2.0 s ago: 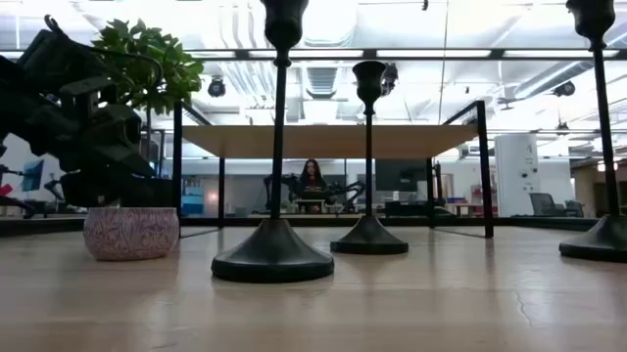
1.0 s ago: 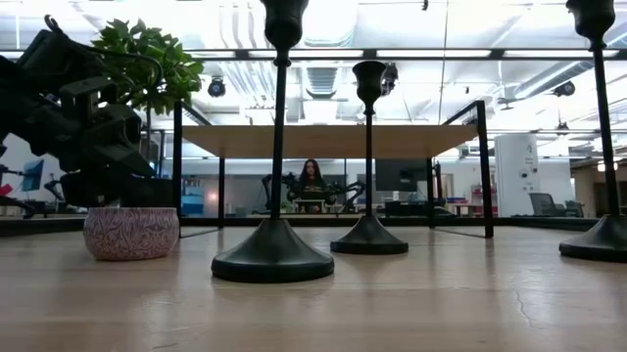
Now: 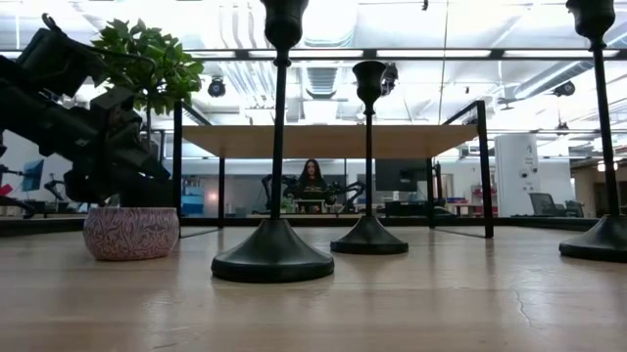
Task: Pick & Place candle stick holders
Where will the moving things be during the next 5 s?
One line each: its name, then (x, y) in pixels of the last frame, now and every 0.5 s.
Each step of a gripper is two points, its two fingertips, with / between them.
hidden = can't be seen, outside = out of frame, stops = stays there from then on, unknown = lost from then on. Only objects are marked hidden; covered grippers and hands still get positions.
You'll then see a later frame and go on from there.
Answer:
wooden shelf with black metal frame: (333, 156) (333, 156) (346, 152) stops
left gripper: (171, 178)/(176, 198) (184, 154)/(180, 173) (185, 61)/(190, 81) (179, 23)/(192, 38) (173, 4)/(191, 13) outside outside outside outside outside outside

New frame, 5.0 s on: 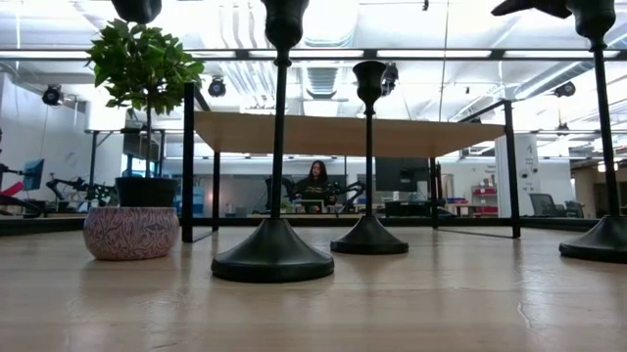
left gripper: outside outside outside (192, 0)/(201, 0) (193, 26)/(195, 37) (197, 55)/(192, 71) (204, 86)/(194, 98) (207, 94)/(199, 104) (211, 103)/(204, 110) (214, 110)/(209, 115) (215, 112)/(210, 118)
right gripper: (477, 0)/(492, 13) (480, 0)/(494, 43) (473, 16)/(491, 48) (491, 37)/(506, 57) (485, 47)/(501, 64) (482, 53)/(499, 68) (483, 52)/(499, 67) (481, 50)/(496, 66) (478, 48)/(493, 64) stops

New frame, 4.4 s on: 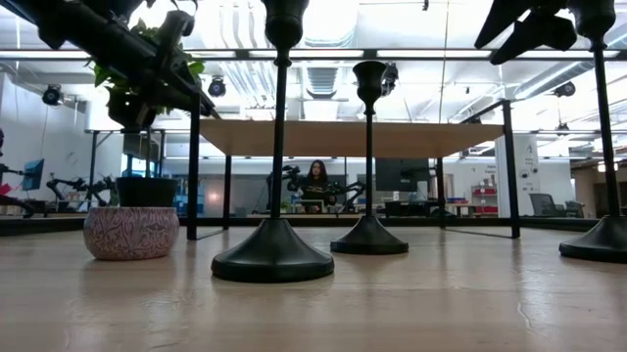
left gripper: (214, 110)/(209, 114) (214, 112)/(209, 118) (215, 114)/(210, 121) (195, 90)/(190, 113) (155, 29)/(152, 63) (120, 0)/(129, 34) stops
right gripper: (476, 47)/(491, 63) (476, 47)/(491, 63) (475, 46)/(491, 63) (478, 45)/(492, 62) (500, 39)/(509, 59) (560, 21)/(564, 45) outside (583, 15)/(586, 34) (594, 42)/(595, 64) (625, 108)/(621, 123) (625, 136)/(625, 147)

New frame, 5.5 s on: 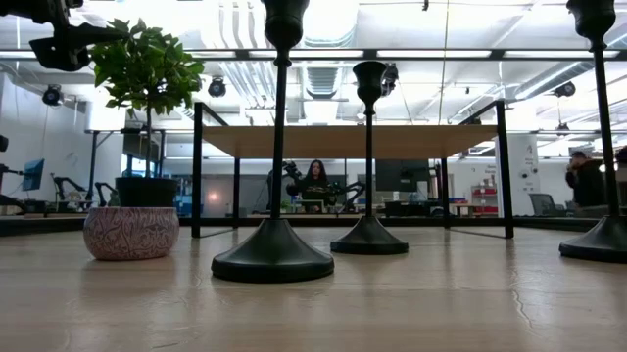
black candlestick holder: (604, 131) (604, 131) hidden hidden hidden (386, 37) (394, 54) (403, 73) (409, 86) (413, 91) (417, 97)
right gripper: (625, 147)/(617, 156) (598, 144)/(598, 151) outside outside outside (378, 27)/(381, 31) (386, 48)/(389, 52) (395, 72)/(398, 75) (401, 88)/(404, 91) (405, 93)/(408, 96) (409, 99)/(412, 102)

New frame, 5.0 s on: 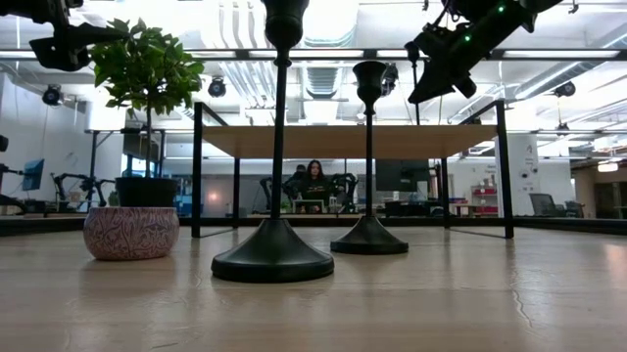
right gripper: (409, 99)/(411, 102) (412, 98)/(415, 100) (414, 97)/(417, 100) (415, 99)/(420, 102) (416, 99)/(426, 103) (426, 86)/(437, 94) (489, 42)/(493, 58) (555, 7)/(559, 26) outside outside (465, 0)/(466, 22)

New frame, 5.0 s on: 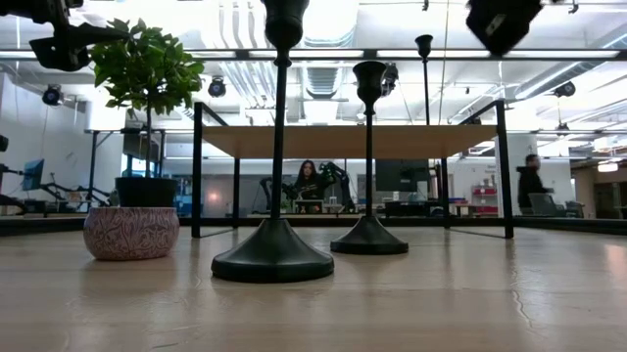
right gripper: (465, 0)/(466, 22) (416, 90)/(425, 95) (389, 117)/(397, 122) (381, 117)/(389, 126) (381, 108)/(387, 121) (376, 105)/(381, 118) (353, 88)/(364, 100) (353, 87)/(370, 101) (384, 122)/(395, 135) (404, 152)/(411, 166) (362, 153)/(374, 165)

